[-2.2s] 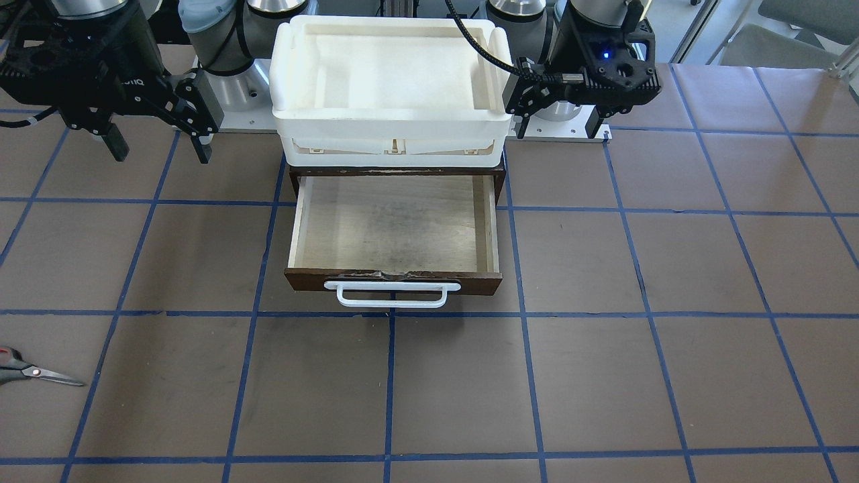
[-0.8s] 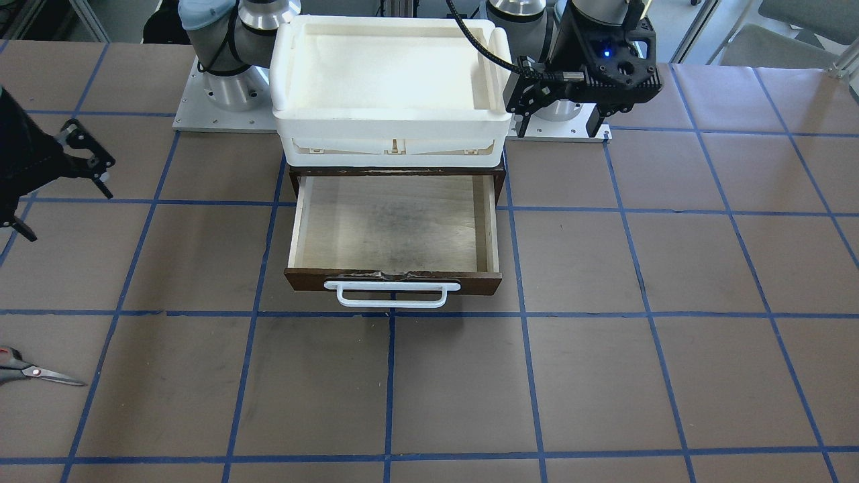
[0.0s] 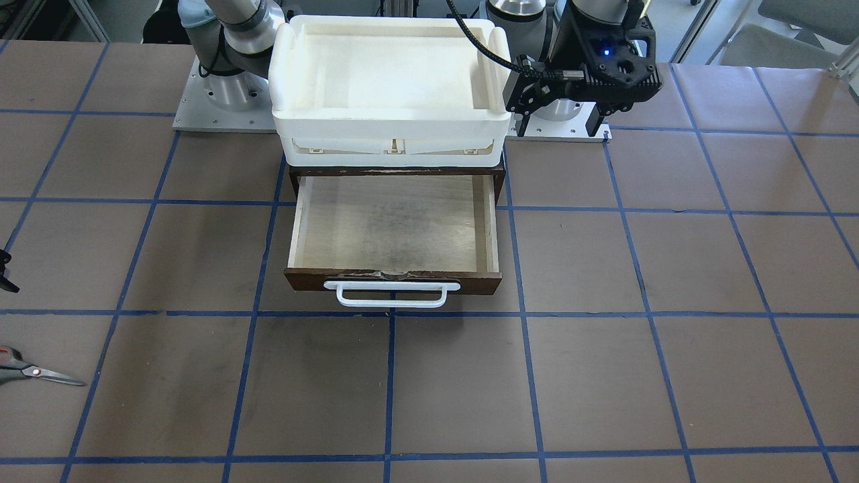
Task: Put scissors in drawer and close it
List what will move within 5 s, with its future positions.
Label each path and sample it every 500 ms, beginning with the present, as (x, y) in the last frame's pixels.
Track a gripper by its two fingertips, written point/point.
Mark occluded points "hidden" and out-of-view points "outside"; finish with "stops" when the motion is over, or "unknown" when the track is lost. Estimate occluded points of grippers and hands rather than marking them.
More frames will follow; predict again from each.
scissors with orange and grey handles: (16, 369) (16, 369) (16, 369) (16, 369) (16, 369) (16, 370) (10, 368) (2, 357) (63, 323) (143, 286) (220, 257)
left gripper: (0, 343)/(17, 290) (5, 363)/(25, 309) (10, 383)/(32, 327) (7, 391)/(27, 348) (10, 388)/(25, 358) (17, 381)/(26, 361) (12, 377)/(20, 360) (2, 364)/(5, 349) (58, 330)/(60, 316) (132, 294)/(136, 281) (210, 266)/(214, 253)

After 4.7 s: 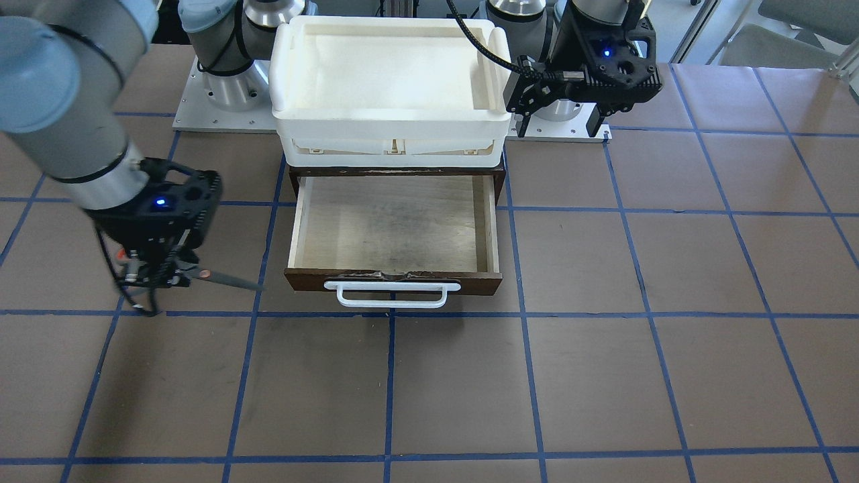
scissors with orange and grey handles: (177, 270) (253, 248) (330, 226) (369, 217) (373, 221) (376, 224) (379, 226) (381, 228) (381, 228) (380, 233) (380, 235)
left gripper: (164, 279)/(169, 266) (245, 256)/(249, 244) (326, 233)/(328, 222) (369, 223)/(370, 212) (373, 228)/(374, 216) (376, 231)/(378, 219) (380, 234)/(381, 221) (383, 241)/(384, 220) (374, 252)/(378, 215) (336, 255)/(348, 219) (260, 256)/(285, 230)
right gripper: (519, 136)/(591, 134) (519, 137)/(590, 135) (518, 138)/(589, 136) (518, 138)/(589, 137) (518, 138)/(589, 137) (518, 138)/(589, 137) (518, 138)/(589, 137) (518, 138)/(590, 137) (520, 141)/(592, 140) (523, 153)/(597, 152) (528, 162)/(601, 160)

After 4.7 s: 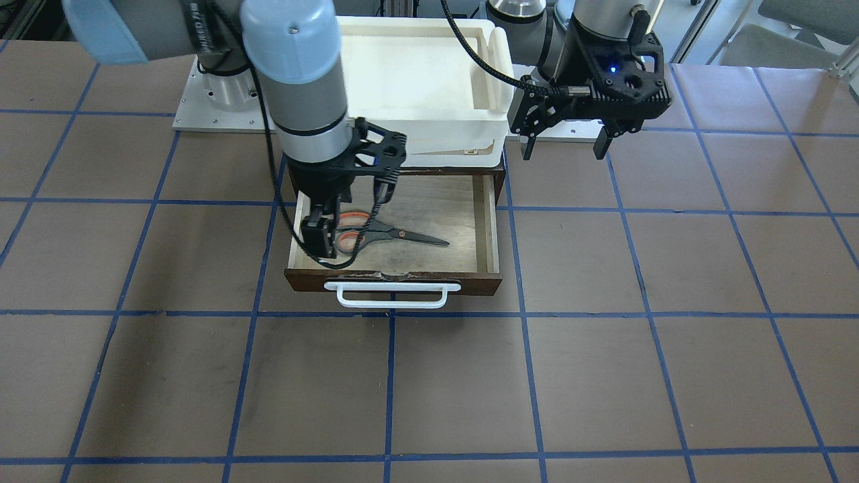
left gripper: (319, 256)/(336, 220) (214, 255)/(247, 237) (172, 238)/(224, 229) (170, 209)/(242, 204) (169, 191)/(253, 189) stops
right gripper: (525, 158)/(599, 157) (530, 164)/(602, 163) (527, 178)/(599, 177) (520, 197)/(590, 195) (500, 231)/(571, 231) (462, 291)/(534, 292) (422, 324)/(479, 325) (383, 347)/(418, 347) (379, 352)/(400, 352) (378, 343)/(394, 343) (374, 330)/(390, 330)

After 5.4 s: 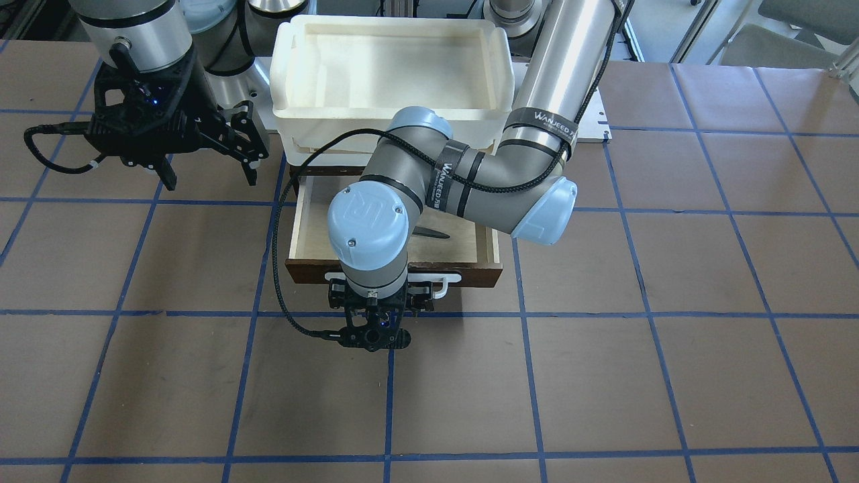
scissors with orange and grey handles: (381, 228) (381, 213) (381, 198) (381, 181) hidden hidden hidden hidden hidden hidden hidden
wooden drawer with white handle: (395, 227) (396, 216) (397, 205) (397, 193) (397, 188) stops
right gripper: (370, 319)/(387, 319) (374, 301)/(390, 301) (377, 283)/(393, 283) (381, 263)/(397, 263) (383, 250)/(398, 250) (384, 238)/(399, 238) (387, 230)/(401, 230) (390, 228)/(405, 228) (393, 226)/(408, 226) (404, 181)/(448, 178) (416, 136)/(490, 129)

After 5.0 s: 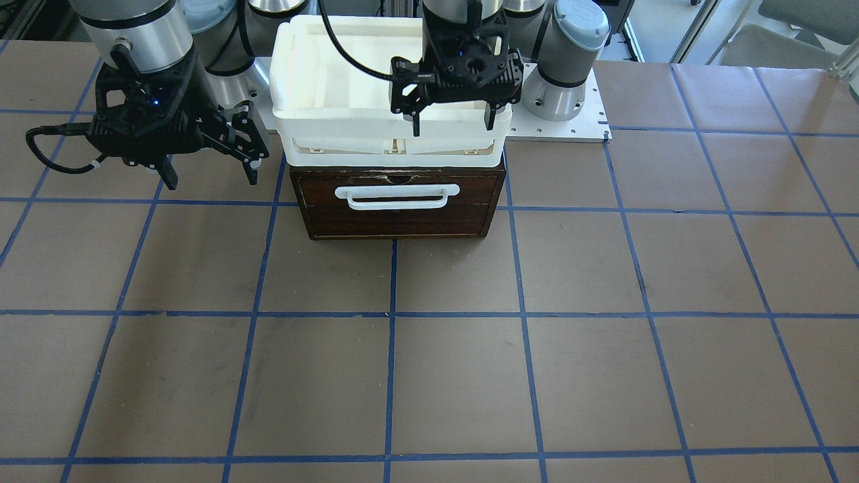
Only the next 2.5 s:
right gripper: (416, 136)/(490, 129) (444, 149)/(517, 146) (472, 146)/(545, 146) (501, 140)/(574, 145) (530, 135)/(603, 144) (535, 134)/(609, 145)

